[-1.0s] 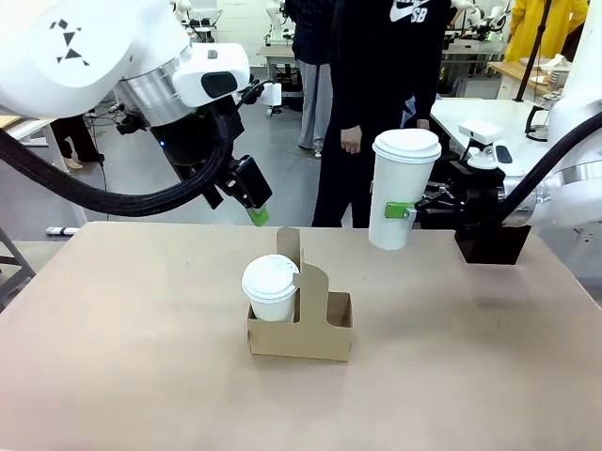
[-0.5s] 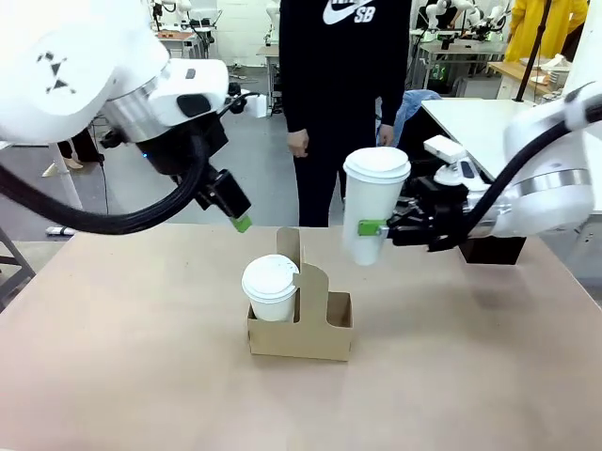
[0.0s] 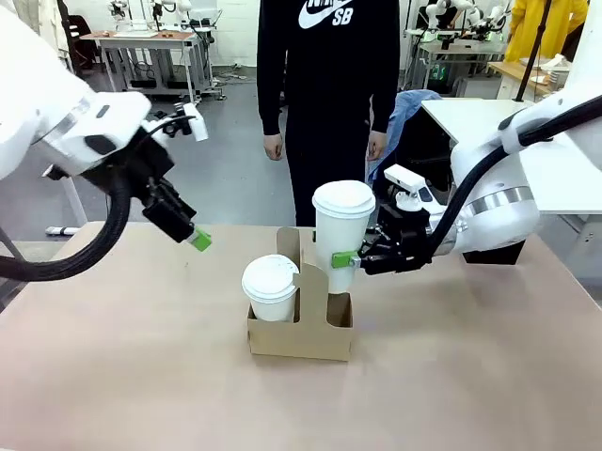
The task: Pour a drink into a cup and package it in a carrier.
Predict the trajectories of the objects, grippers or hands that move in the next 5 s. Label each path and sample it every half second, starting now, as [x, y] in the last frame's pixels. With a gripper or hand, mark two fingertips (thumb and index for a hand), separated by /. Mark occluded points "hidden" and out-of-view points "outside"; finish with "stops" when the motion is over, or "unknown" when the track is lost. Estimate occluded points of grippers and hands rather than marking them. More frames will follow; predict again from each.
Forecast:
white lidded paper cup: [341, 236] [340, 259] [336, 273] [334, 287] [333, 294] [332, 297] [331, 300] stops
hand on the left: [281, 155]/[277, 160] [289, 171]/[284, 175] [294, 180]/[290, 185] [271, 206]/[269, 212] [255, 219]/[254, 224] [271, 221]/[268, 226] [287, 222]/[282, 228] [298, 224]/[292, 229] [286, 225]/[279, 231] [275, 225]/[268, 230] [322, 207]/[309, 215]
hand on the right: [369, 156]/[371, 161] [374, 179]/[375, 183] [386, 182]/[384, 188] [371, 194]/[371, 200] [367, 209]/[368, 214] [382, 215]/[385, 221] [397, 222]/[402, 228] [416, 227]/[421, 233] [388, 225]/[394, 232] [382, 226]/[388, 233] [383, 223]/[387, 230]
robot's right gripper: [313, 240]/[331, 261] [311, 261]/[332, 285] [306, 276]/[327, 301] [305, 293]/[328, 317] [305, 295]/[333, 323] [317, 282]/[345, 312] [371, 255]/[393, 281] [471, 249]/[468, 264] [503, 255]/[483, 260] stops

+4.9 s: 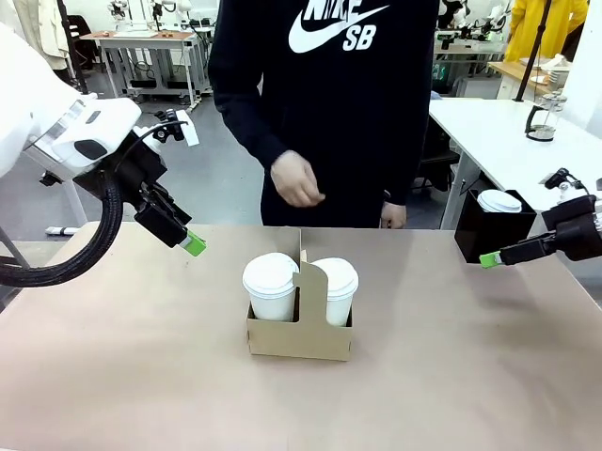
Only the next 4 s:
white lidded paper cup: [330, 303] [330, 303] [342, 283] hidden [542, 111] hidden hidden hidden hidden
white lidded paper cup: [273, 297] [273, 297] [283, 269] [409, 149] [489, 114] [539, 118] [556, 123] stops
brown cardboard cup carrier: [300, 304] [300, 304] [306, 288] [412, 157] [503, 119] [553, 122] [567, 126] stops
hand on the left: [324, 197]/[313, 204] [316, 245]/[293, 260] [329, 228]/[325, 244] [442, 101]/[436, 110] [527, 74]/[524, 81] [580, 84]/[578, 90] [592, 92]/[598, 92] [535, 123]/[531, 133] [444, 179]/[433, 185]
hand on the right: [384, 226]/[388, 233] [380, 211]/[380, 218] [366, 193]/[366, 198] [378, 178]/[375, 184] outside outside outside outside outside

